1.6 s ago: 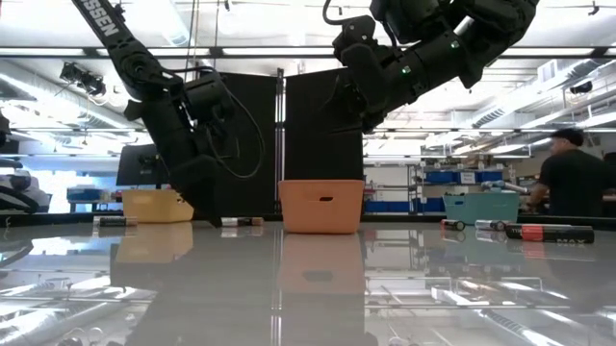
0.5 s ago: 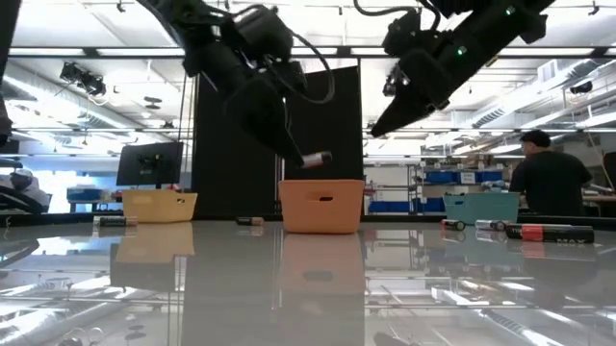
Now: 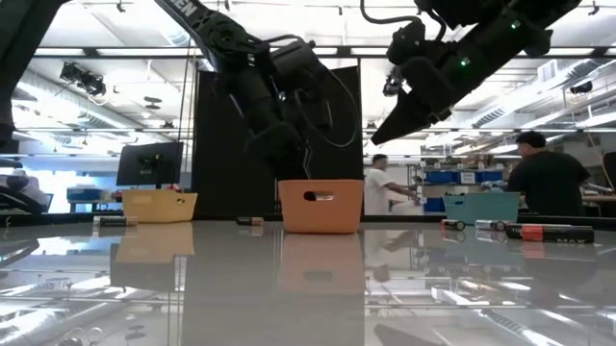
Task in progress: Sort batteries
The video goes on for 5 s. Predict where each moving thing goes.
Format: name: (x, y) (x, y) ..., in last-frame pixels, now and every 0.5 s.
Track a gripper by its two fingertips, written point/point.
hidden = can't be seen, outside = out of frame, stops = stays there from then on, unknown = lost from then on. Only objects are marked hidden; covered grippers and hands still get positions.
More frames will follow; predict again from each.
robot's left gripper: (312, 202)/(311, 202) (313, 201)/(312, 202) (305, 195)/(304, 197) (279, 138)/(279, 138) (251, 152)/(251, 152) (248, 155)/(248, 155) (241, 143)/(241, 143) (227, 129)/(227, 129) stops
robot's right gripper: (373, 142)/(373, 142) (372, 140)/(372, 140) (372, 140)/(372, 140) (370, 137)/(371, 138) (356, 134)/(356, 134) (354, 136)/(354, 137) (341, 143)/(341, 143) (345, 114)/(345, 114) (366, 98)/(366, 99) (443, 123)/(445, 125) (458, 152)/(465, 152)

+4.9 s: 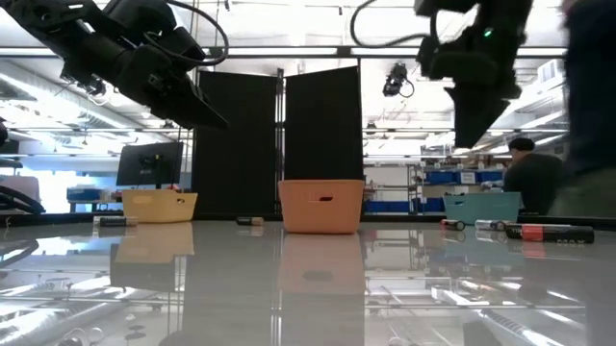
robot's left gripper: (225, 126)/(225, 126) (232, 115)/(232, 115) (237, 110)/(237, 110) (240, 106)/(240, 106) (243, 98)/(243, 97) (243, 98)/(243, 97) (243, 98)/(243, 98) (240, 106)/(240, 106) stops
robot's right gripper: (461, 148)/(468, 149) (453, 155)/(457, 155) (428, 150)/(428, 150) (419, 149)/(421, 150) (441, 155)/(442, 156) (475, 191)/(481, 192) (483, 195)/(490, 194) (492, 219)/(500, 218) (503, 232)/(510, 230) (467, 191)/(470, 190) (464, 180)/(468, 180)

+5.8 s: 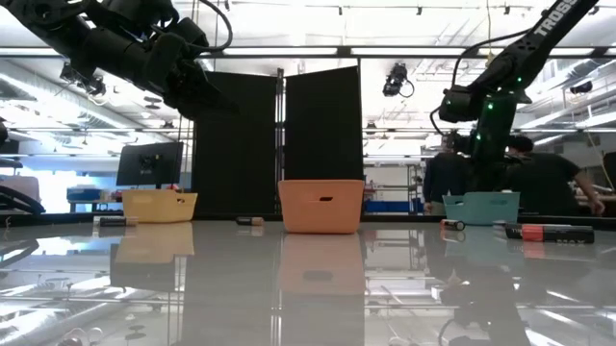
silver and black battery: (536, 232) (536, 232) (536, 232) (536, 232) (536, 232) (536, 232) (536, 232) (537, 232) (538, 232) (540, 232) (460, 209)
robot's right gripper: (473, 203)/(477, 203) (472, 202)/(477, 202) (470, 210)/(475, 210) (462, 214)/(470, 213) (452, 185)/(456, 184) (437, 158)/(437, 158) (481, 176)/(482, 176) (529, 186)/(533, 188) (545, 229)/(549, 227) (562, 244)/(563, 241) (510, 197)/(511, 196)

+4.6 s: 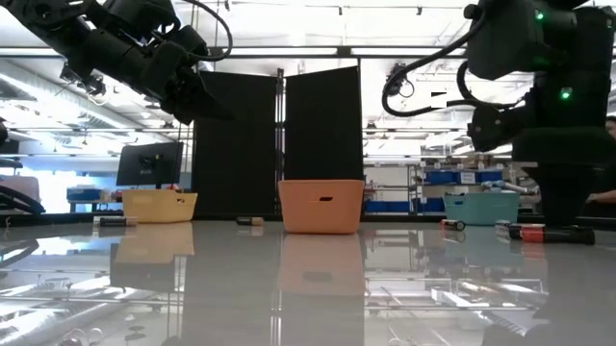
silver and black battery: (540, 232) (440, 204) (340, 176) hidden hidden hidden hidden hidden hidden hidden hidden
red and black battery: (558, 235) (556, 234) (555, 232) (552, 230) (550, 228) (548, 226) stops
robot's left gripper: (234, 119)/(234, 119) (236, 116)/(236, 116) (235, 119)/(235, 119) (231, 126)/(231, 126) (229, 138)/(229, 138) (242, 148)/(242, 148) (249, 182)/(249, 182) (261, 165)/(261, 165) stops
robot's right gripper: (561, 242)/(562, 240) (470, 177)/(472, 176) (324, 158)/(326, 158) (332, 211)/(334, 210) (331, 220)/(333, 219) (327, 156)/(327, 156) (404, 154)/(404, 154) (502, 189)/(503, 189) (522, 204)/(527, 200) (521, 207)/(528, 203) (508, 202)/(513, 198)

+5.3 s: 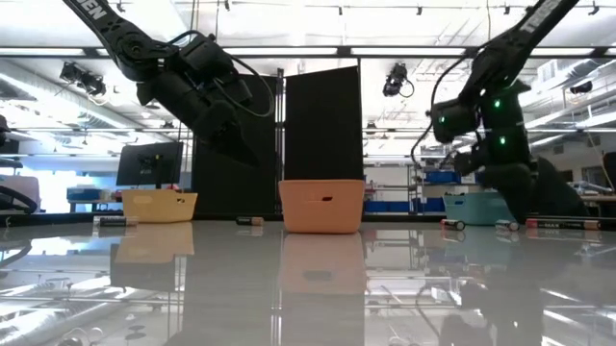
red and black battery: (545, 224) (543, 223) (542, 223) (540, 224) (522, 213) (417, 132) (340, 66) (327, 51) (326, 47) (326, 42) (268, 72)
robot's left gripper: (260, 166)/(260, 166) (260, 166)/(260, 166) (260, 166)/(260, 166) (260, 166)/(260, 166) (268, 147)/(268, 147) (286, 74)/(286, 73) (295, 52)/(293, 42) (326, 45)/(323, 30) (340, 40)/(336, 25) (339, 26)/(338, 21) (307, 24)/(305, 20)
robot's right gripper: (521, 222)/(523, 218) (533, 219)/(537, 213) (548, 224)/(557, 220) (541, 229)/(548, 227) (539, 225)/(541, 225) (399, 139)/(400, 142) (331, 64)/(332, 68) (323, 49)/(324, 53) (323, 49)/(324, 53) (323, 47)/(324, 51) (339, 60)/(346, 70)

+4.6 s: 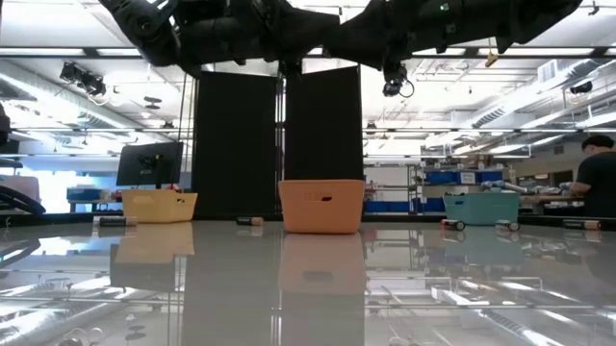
red and black battery: (326, 41) (253, 80) (195, 140) hidden hidden hidden hidden hidden hidden hidden hidden
robot's left gripper: (338, 22)/(337, 17) (287, 51)/(287, 48) (195, 141)/(196, 141) (169, 198)/(172, 199) (169, 211)/(172, 212) (173, 200)/(178, 201) (205, 151)/(208, 151) (235, 141)/(235, 141) (245, 155)/(246, 155) (250, 159)/(251, 159) (261, 168)/(261, 168)
robot's right gripper: (322, 44)/(325, 53) (348, 74)/(353, 80) (362, 104)/(363, 105) (365, 108)/(365, 109) stops

